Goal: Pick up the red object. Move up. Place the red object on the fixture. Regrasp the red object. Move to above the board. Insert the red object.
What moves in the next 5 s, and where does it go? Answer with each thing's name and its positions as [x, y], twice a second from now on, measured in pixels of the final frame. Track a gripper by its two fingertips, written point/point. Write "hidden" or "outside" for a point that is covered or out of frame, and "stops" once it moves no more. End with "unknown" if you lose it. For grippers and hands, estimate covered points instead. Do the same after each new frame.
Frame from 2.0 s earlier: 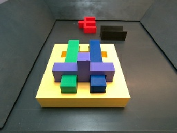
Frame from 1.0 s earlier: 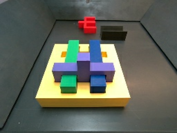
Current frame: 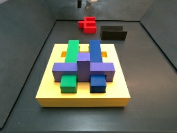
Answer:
red three-pronged block: [88, 25] [88, 25] [88, 25] [88, 25] [88, 25] [88, 25] [88, 25] [88, 25] [88, 25] [87, 25] [87, 17]
robot gripper: [87, 13]/[79, 8] [85, 17]/[80, 12] [82, 22]/[82, 16] [79, 26]/[80, 20] [80, 27]/[81, 22] [80, 28]/[81, 23] [80, 27]/[81, 23] [81, 26]/[81, 23] [81, 26]/[81, 24] [80, 26]/[80, 23] [79, 18]/[80, 16]

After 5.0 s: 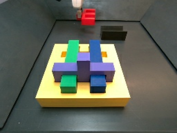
red three-pronged block: [87, 17] [91, 17] [97, 17] [102, 17] [107, 16] [111, 16] [113, 16] [116, 16] [116, 18] [116, 20] [117, 24]
robot gripper: [79, 18]/[80, 16] [83, 19]/[83, 16] [89, 18]/[87, 16] [96, 17]/[92, 15] [102, 17]/[97, 15] [108, 16]/[101, 15] [115, 16]/[106, 16] [121, 14]/[111, 15] [122, 14]/[113, 16] [122, 16]/[114, 17] [123, 20]/[115, 21]

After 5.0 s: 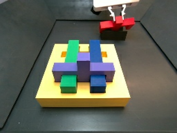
red three-pronged block: [117, 24] [117, 26] [115, 28] stops
robot gripper: [123, 20]/[115, 21] [123, 22]/[114, 23] [128, 21]/[109, 22] [128, 19]/[109, 21] [129, 17]/[110, 19] [130, 16]/[111, 17] [131, 15]/[113, 14] [131, 18]/[112, 17] [129, 24]/[110, 24] [126, 27]/[107, 27] [124, 27]/[108, 27]

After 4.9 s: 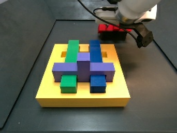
red three-pronged block: [115, 28] [115, 28] [115, 25] [116, 23] [117, 21] hidden hidden hidden [85, 3] [85, 14] [85, 31]
robot gripper: [125, 27]/[107, 27] [121, 27]/[112, 27] [122, 24]/[113, 24] [123, 21]/[115, 21] [124, 19]/[116, 19] outside outside outside outside outside [91, 25]/[77, 25]

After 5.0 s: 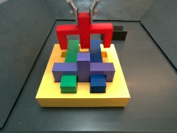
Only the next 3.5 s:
red three-pronged block: [85, 31] [85, 33] [84, 34] [85, 38] [85, 41] [85, 42] [84, 42] [84, 43]
robot gripper: [91, 25]/[77, 25] [92, 26]/[78, 26] [90, 27]/[76, 28] [91, 32]/[78, 32] [92, 35]/[78, 35] [91, 36]/[78, 37] [91, 37]/[78, 37] [90, 37]/[77, 38]

